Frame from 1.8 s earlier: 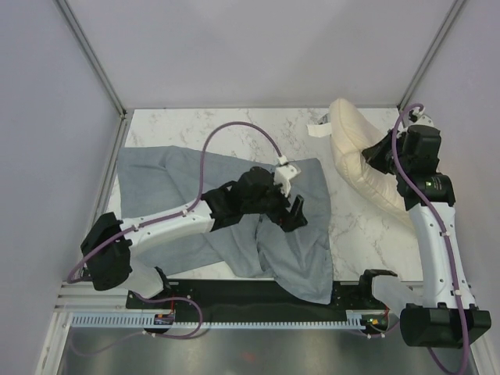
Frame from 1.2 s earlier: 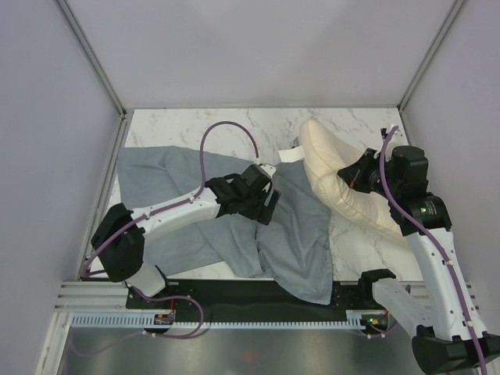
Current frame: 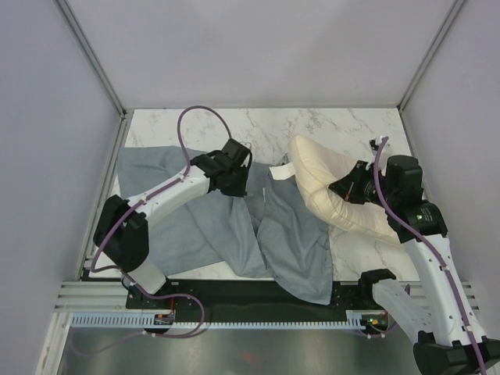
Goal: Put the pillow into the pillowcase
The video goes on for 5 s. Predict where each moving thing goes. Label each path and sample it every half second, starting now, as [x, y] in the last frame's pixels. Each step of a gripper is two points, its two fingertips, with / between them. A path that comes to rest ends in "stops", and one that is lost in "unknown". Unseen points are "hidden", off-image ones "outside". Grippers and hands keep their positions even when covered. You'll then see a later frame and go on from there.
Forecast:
cream pillow: [346, 190] [328, 210] [330, 219] [325, 215] [321, 212] [322, 211] [330, 212] [334, 213] stops
blue pillowcase: [227, 216] [227, 216] [225, 216] [219, 212] [215, 209] [215, 208] [217, 212] [218, 215] stops
robot's left gripper: [243, 195]/[243, 195] [242, 195]/[242, 195] [239, 191]/[239, 191] [248, 198]/[248, 198] [257, 196]/[257, 196] [270, 195]/[270, 195] [270, 184]/[270, 184] [267, 184]/[267, 184] [282, 190]/[286, 191] [258, 163]/[282, 168] [256, 169]/[273, 174]
robot's right gripper: [331, 185]/[331, 185] [306, 212]/[306, 212] [289, 230]/[289, 230] [267, 199]/[267, 199] [260, 202]/[260, 202] [251, 197]/[251, 197] [265, 203]/[265, 203] [284, 187]/[299, 188] [306, 182]/[332, 184] [329, 159]/[354, 166] [370, 169]/[393, 185]

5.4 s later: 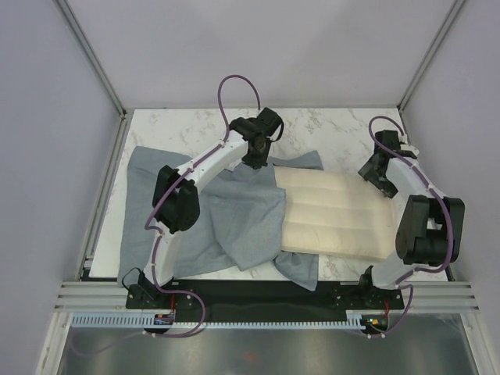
cream pillow: [334, 213] [325, 212] [312, 213] [311, 215] [309, 216] [309, 216] [303, 217] [294, 218] [310, 217] [323, 217] [322, 217]
blue pillowcase: [217, 216] [211, 218] [203, 221] [202, 222] [201, 223] [201, 223] [198, 223] [193, 223] [202, 219] [214, 214] [214, 214]
robot's left gripper: [256, 168]/[256, 168] [261, 164]/[261, 164] [235, 148]/[260, 155] [233, 165]/[252, 166] [231, 175]/[247, 175] [240, 176]/[240, 176] [256, 168]/[256, 168] [298, 171]/[298, 171] [278, 157]/[297, 161] [249, 195]/[272, 206] [249, 235]/[269, 247]
robot's right gripper: [369, 180]/[387, 194] [359, 173]/[359, 173] [347, 176]/[347, 176] [346, 177]/[346, 177] [344, 178]/[344, 178] [344, 178]/[344, 178] [330, 171]/[330, 171] [316, 175]/[316, 175] [353, 179]/[353, 179] [360, 165]/[376, 180] [358, 164]/[378, 177]

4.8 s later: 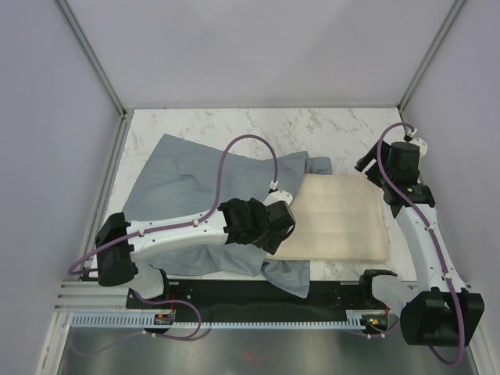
cream pillow: [323, 217] [321, 217] [309, 196] [314, 195] [315, 196] [315, 198] [305, 201] [288, 204] [286, 194] [286, 198] [287, 202]
blue pillowcase: [214, 214] [213, 213] [233, 169] [237, 162] [238, 160] [237, 159] [231, 163] [222, 168] [217, 176] [212, 178] [218, 180]
robot's left gripper: [250, 229]/[272, 242] [252, 237]/[262, 242] [250, 182]/[250, 182] [220, 182]/[239, 183] [234, 220]/[253, 219] [257, 214]/[258, 214] [263, 226]/[263, 226] [263, 244]/[263, 244] [262, 257]/[262, 257] [269, 265]/[270, 266] [248, 228]/[269, 233]
robot's right gripper: [360, 162]/[379, 175] [355, 169]/[374, 181] [309, 189]/[328, 191] [273, 205]/[295, 194] [275, 207]/[296, 194] [280, 199]/[280, 199] [263, 190]/[263, 190] [249, 189]/[249, 189] [248, 172]/[248, 172] [250, 185]/[256, 182] [292, 162]/[312, 162]

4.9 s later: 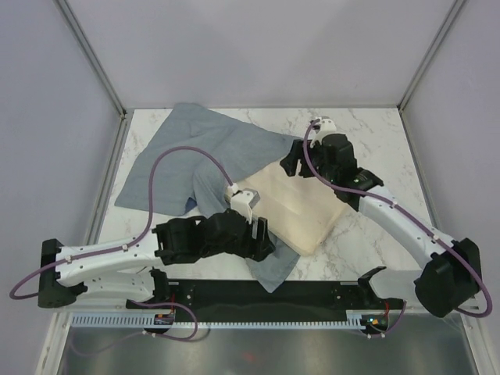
cream pillow: [287, 202] [287, 202] [287, 202] [286, 201] [276, 194] [261, 200] [246, 203] [242, 203] [240, 201] [235, 193] [232, 189]
blue pillowcase: [218, 180] [218, 180] [218, 180] [217, 180] [216, 188] [208, 192] [194, 187] stops
robot's left gripper: [254, 239]/[274, 246] [223, 179]/[246, 182] [227, 173]/[240, 178] [233, 171]/[233, 171] [290, 202]/[290, 202] [268, 197]/[268, 197] [244, 191]/[267, 203] [254, 195]/[275, 213] [261, 209]/[266, 213] [254, 198]/[254, 198] [245, 186]/[245, 186]
robot's right gripper: [282, 162]/[301, 160] [324, 187]/[345, 198] [320, 196]/[340, 208] [323, 203]/[325, 204] [305, 184]/[305, 184] [295, 196]/[295, 196] [273, 199]/[280, 200] [306, 190]/[316, 194] [309, 196]/[318, 200] [298, 206]/[309, 212] [269, 207]/[281, 215]

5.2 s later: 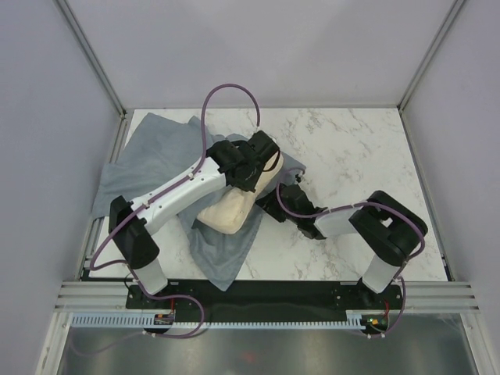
cream pillow: [230, 187] [228, 188] [234, 202] [234, 202] [240, 185] [257, 152] [280, 120] [255, 132] [247, 146] [258, 158] hidden
blue pillowcase: [192, 184] [189, 180] [194, 186] [195, 186] [209, 181] [246, 165] [294, 140] [280, 153] [276, 166] [304, 180] [344, 194]
robot's left gripper: [244, 184]/[244, 184] [233, 178]/[247, 184] [224, 171]/[249, 180] [224, 191]/[245, 201] [237, 195]/[237, 195] [239, 118]/[239, 118] [211, 90]/[211, 90] [54, 45]/[54, 45] [202, 112]/[227, 107] [206, 121]/[231, 116] [212, 157]/[235, 150]
robot's right gripper: [258, 202]/[265, 208] [268, 181]/[268, 181] [281, 197]/[281, 197] [281, 197]/[281, 197] [281, 192]/[281, 192] [304, 98]/[304, 98] [369, 9]/[369, 9] [359, 24]/[359, 24] [361, 27]/[361, 27] [353, 57]/[353, 57] [339, 69]/[339, 69]

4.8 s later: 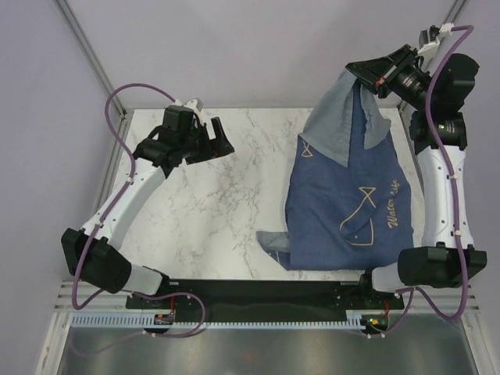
blue pillowcase: [347, 191] [328, 199] [304, 206] [283, 214] [288, 213] [288, 213] [288, 213] [281, 209] [284, 201] stops
robot's left gripper: [209, 155]/[233, 149] [225, 169]/[246, 163] [200, 193]/[223, 186] [174, 187]/[199, 180] [196, 194]/[221, 189] [207, 193]/[230, 188] [210, 192]/[223, 187] [212, 170]/[215, 169] [207, 166]/[225, 160] [223, 175]/[223, 175] [175, 141]/[175, 141]
robot's right gripper: [348, 66]/[348, 66] [306, 72]/[306, 72] [248, 86]/[248, 86] [174, 139]/[181, 142] [255, 78]/[258, 81] [252, 153]/[260, 157] [241, 157]/[249, 160] [232, 132]/[232, 132] [262, 93]/[265, 102] [269, 82]/[276, 96] [276, 82]/[285, 94]

